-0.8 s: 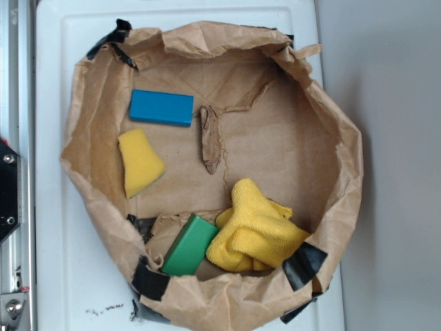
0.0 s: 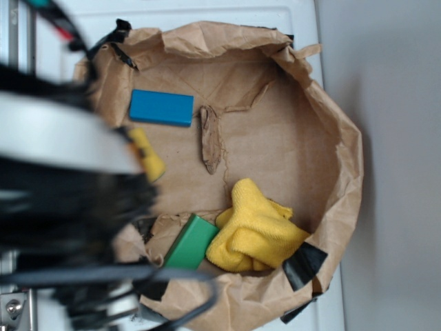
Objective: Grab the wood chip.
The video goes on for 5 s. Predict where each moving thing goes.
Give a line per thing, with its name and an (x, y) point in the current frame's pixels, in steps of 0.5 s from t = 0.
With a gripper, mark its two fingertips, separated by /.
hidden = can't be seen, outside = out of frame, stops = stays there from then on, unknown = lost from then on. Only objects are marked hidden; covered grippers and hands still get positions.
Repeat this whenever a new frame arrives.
robot's right gripper: (72, 180)/(97, 286) (107, 174)/(139, 274) (165, 161)/(227, 229) (167, 134)/(241, 173) (167, 135)/(242, 173) (204, 146)/(271, 164) (217, 140)/(282, 157) (210, 121)/(275, 139) (179, 112)/(245, 131) (159, 134)/(225, 149) (174, 132)/(233, 143)

